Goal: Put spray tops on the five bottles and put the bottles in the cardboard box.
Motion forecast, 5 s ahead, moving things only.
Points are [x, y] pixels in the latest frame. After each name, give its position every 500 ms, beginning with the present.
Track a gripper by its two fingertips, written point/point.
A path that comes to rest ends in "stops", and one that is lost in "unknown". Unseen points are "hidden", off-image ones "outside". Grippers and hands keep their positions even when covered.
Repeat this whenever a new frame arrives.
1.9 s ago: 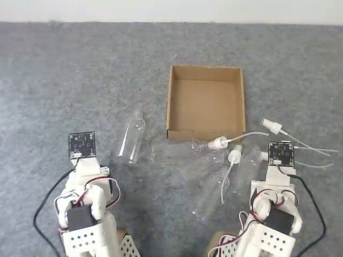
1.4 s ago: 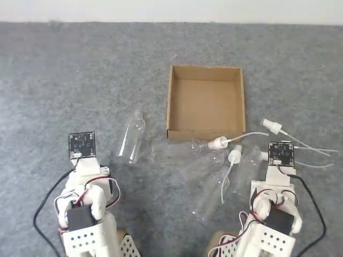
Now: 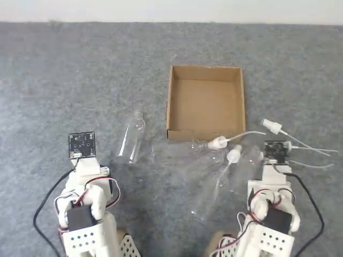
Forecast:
white spray top: [226, 140] [209, 138] [206, 137] stops
white spray top: [229, 163] [221, 161] stops
clear plastic bottle: [202, 166] [195, 166] stops
clear plastic bottle: [244, 171] [238, 170] stops
right gripper: [259, 180]/[265, 181] [253, 180]/[259, 180] stops

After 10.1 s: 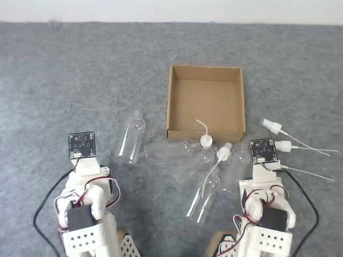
left gripper: [92, 172]/[99, 171] [92, 172]/[99, 171] [92, 172]/[99, 171] [92, 172]/[99, 171] [92, 172]/[99, 171] [92, 172]/[99, 171] [92, 172]/[99, 171] [101, 171]/[108, 171] stops
right gripper: [251, 180]/[258, 179] [251, 180]/[258, 179] [251, 180]/[258, 179] [251, 180]/[258, 179] [251, 180]/[258, 179] [251, 180]/[258, 179] [251, 180]/[258, 179] [250, 179]/[256, 179] [251, 163]/[257, 163] [262, 149]/[268, 148] [235, 139]/[240, 137]

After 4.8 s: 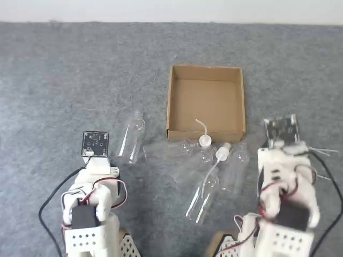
white spray top: [218, 160] [218, 160] [218, 160] [218, 160] [218, 160] [218, 160] [218, 160] [218, 160] [218, 160] [218, 160] [227, 166]
clear plastic bottle: [235, 170] hidden hidden hidden hidden hidden hidden hidden hidden hidden [242, 172]
right gripper: [267, 141]/[274, 141] [204, 136]/[210, 132] [185, 124]/[196, 119] [186, 119]/[198, 114] [195, 125]/[209, 120] [197, 138]/[212, 133] [194, 143]/[210, 138] [193, 143]/[211, 139] [194, 144]/[212, 140] [195, 145]/[213, 141] [198, 153]/[215, 148]

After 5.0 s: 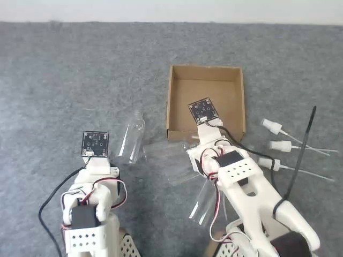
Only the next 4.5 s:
white spray top: [205, 142] [194, 145] [189, 128] [157, 116] [146, 120] hidden hidden [161, 135] stops
right gripper: [198, 153]/[215, 148] [197, 151]/[206, 147] [188, 132]/[197, 127] [156, 118]/[165, 112] [147, 122]/[155, 115] [151, 135]/[165, 126] [164, 131]/[178, 123] [229, 132]/[242, 123] [271, 154]/[280, 142] [266, 171]/[273, 159]

